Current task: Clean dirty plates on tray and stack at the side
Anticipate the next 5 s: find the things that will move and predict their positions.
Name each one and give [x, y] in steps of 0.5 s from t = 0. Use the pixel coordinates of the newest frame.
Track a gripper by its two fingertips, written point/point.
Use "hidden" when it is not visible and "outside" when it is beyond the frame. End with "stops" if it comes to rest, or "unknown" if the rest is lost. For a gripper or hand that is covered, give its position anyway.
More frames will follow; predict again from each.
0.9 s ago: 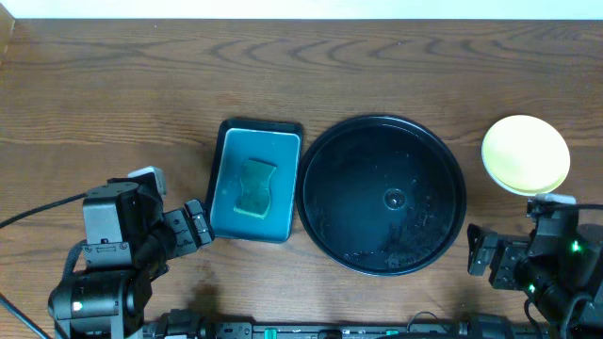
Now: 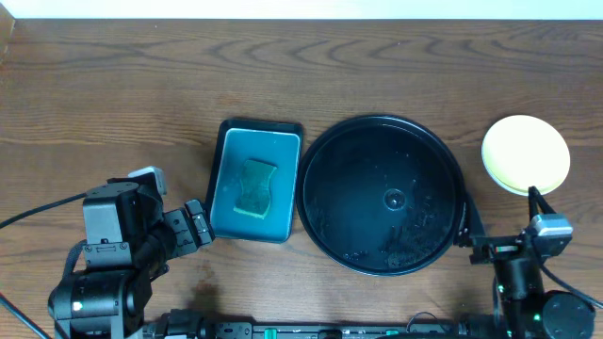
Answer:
robot's left gripper: [156, 227]/[202, 210] [156, 227]/[202, 210] [156, 227]/[202, 210] [156, 227]/[202, 210] [156, 227]/[202, 210] [156, 227]/[202, 210] [149, 240]/[197, 223] [161, 235]/[205, 223] [167, 205]/[209, 198] [168, 192]/[212, 188] [168, 196]/[212, 191]
robot's right gripper: [466, 192]/[526, 189] [453, 185]/[508, 181] [441, 195]/[493, 190] stops

